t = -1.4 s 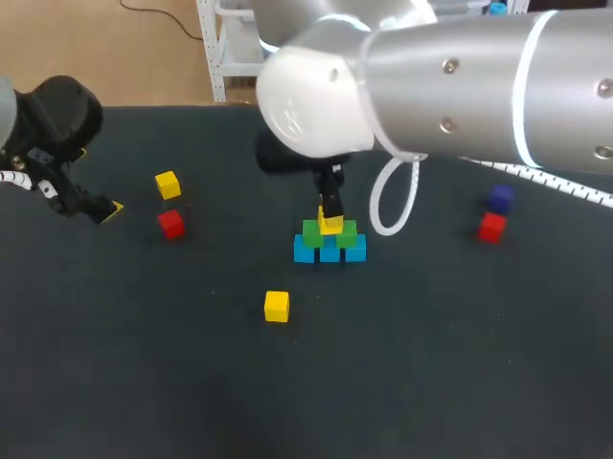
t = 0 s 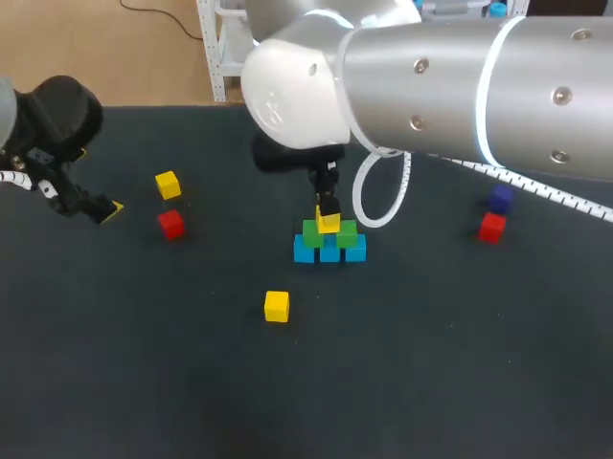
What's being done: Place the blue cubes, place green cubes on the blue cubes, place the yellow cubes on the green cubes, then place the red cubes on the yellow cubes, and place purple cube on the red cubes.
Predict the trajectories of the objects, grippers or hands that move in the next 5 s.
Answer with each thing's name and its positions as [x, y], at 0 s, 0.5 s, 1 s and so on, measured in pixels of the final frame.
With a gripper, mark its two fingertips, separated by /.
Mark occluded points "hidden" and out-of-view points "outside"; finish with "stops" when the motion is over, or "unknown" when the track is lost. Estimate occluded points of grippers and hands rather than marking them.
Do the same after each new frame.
robot's right gripper: [332, 223]/[329, 211] [333, 224]/[330, 212] [332, 224]/[330, 212] [331, 220]/[328, 208] [333, 222]/[330, 210] [334, 225]/[331, 213] [334, 225]/[331, 213] [337, 236]/[328, 202] [337, 237]/[328, 202] [332, 229]/[324, 194] [328, 194]/[324, 154]

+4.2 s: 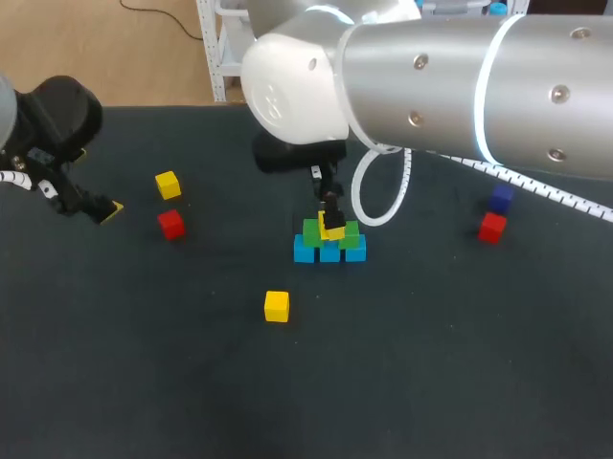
robot's right gripper: [337, 237]/[328, 202] [329, 213]/[323, 177] [329, 193]/[327, 153] [325, 213]/[324, 201] [319, 233]/[319, 232] [323, 258]/[323, 258] [321, 252]/[321, 252] [318, 247]/[318, 247] [317, 243]/[317, 243] [316, 238]/[315, 238] [303, 246]/[303, 246]

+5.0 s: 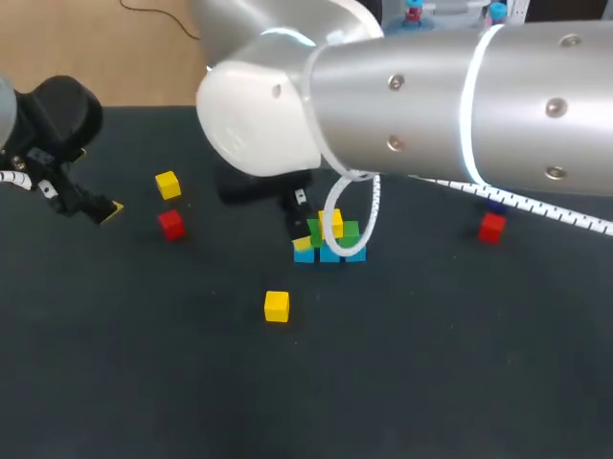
robot's right gripper: [303, 246]/[303, 246] [319, 262]/[319, 261] [334, 257]/[334, 256] [331, 254]/[331, 254] [329, 250]/[329, 249] [328, 245]/[328, 245] [328, 243]/[328, 243] [315, 236]/[314, 232] [320, 240]/[310, 206] [319, 246]/[306, 203] [295, 236]/[278, 196]

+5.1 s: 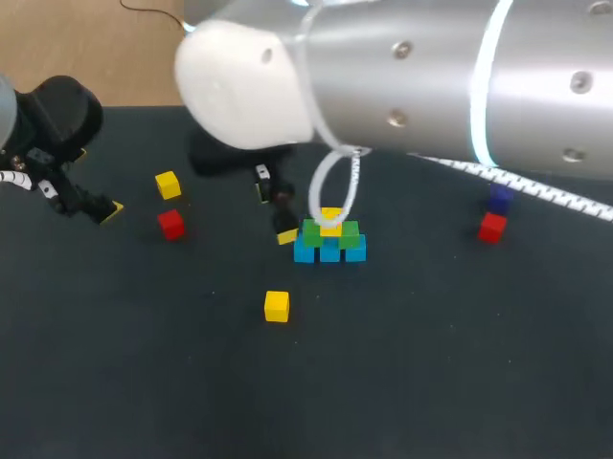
robot's right gripper: [288, 239]/[270, 201] [302, 241]/[298, 205] [352, 233]/[358, 192] [396, 244]/[408, 199] [399, 247]/[410, 197] [480, 203]/[504, 145] [536, 306]/[585, 250] [497, 258]/[540, 201] [466, 199]/[515, 150] [453, 180]/[501, 135] [455, 180]/[502, 135]

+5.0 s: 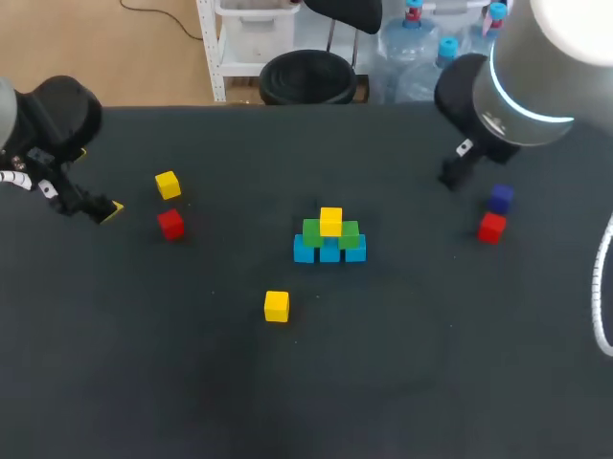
robot's left gripper: [77, 157]/[111, 208] [77, 157]/[111, 208] [77, 157]/[111, 208] [77, 157]/[111, 208] [77, 157]/[111, 208] [77, 157]/[111, 208] [98, 168]/[116, 226] [194, 222]/[183, 285] [238, 243]/[244, 300] [260, 275]/[259, 332] [274, 277]/[272, 330]
robot's right gripper: [455, 180]/[502, 135] [461, 220]/[512, 174] [464, 234]/[517, 191] [452, 220]/[506, 180] [493, 153]/[559, 112] [501, 160]/[567, 120] stops

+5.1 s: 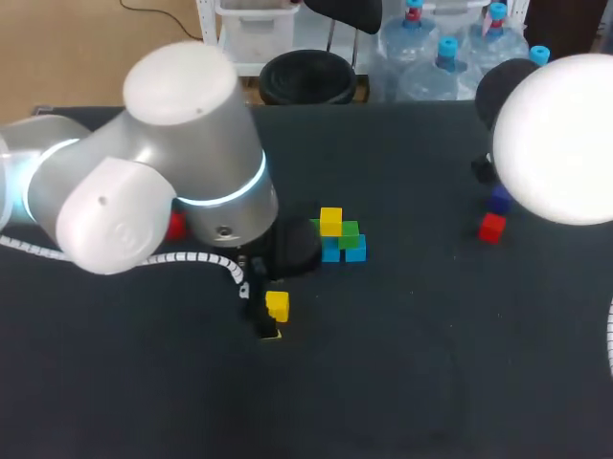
yellow cube: [277, 306] [277, 306] [276, 288] [276, 270] [282, 251] [288, 232] [297, 221] [301, 223] [305, 223] stops
robot's left gripper: [276, 279]/[273, 332] [277, 294]/[276, 314] [274, 285]/[272, 303] [277, 258]/[274, 276] [285, 230]/[284, 248] [279, 210]/[278, 228] [299, 211]/[298, 228] [304, 212]/[303, 229] stops

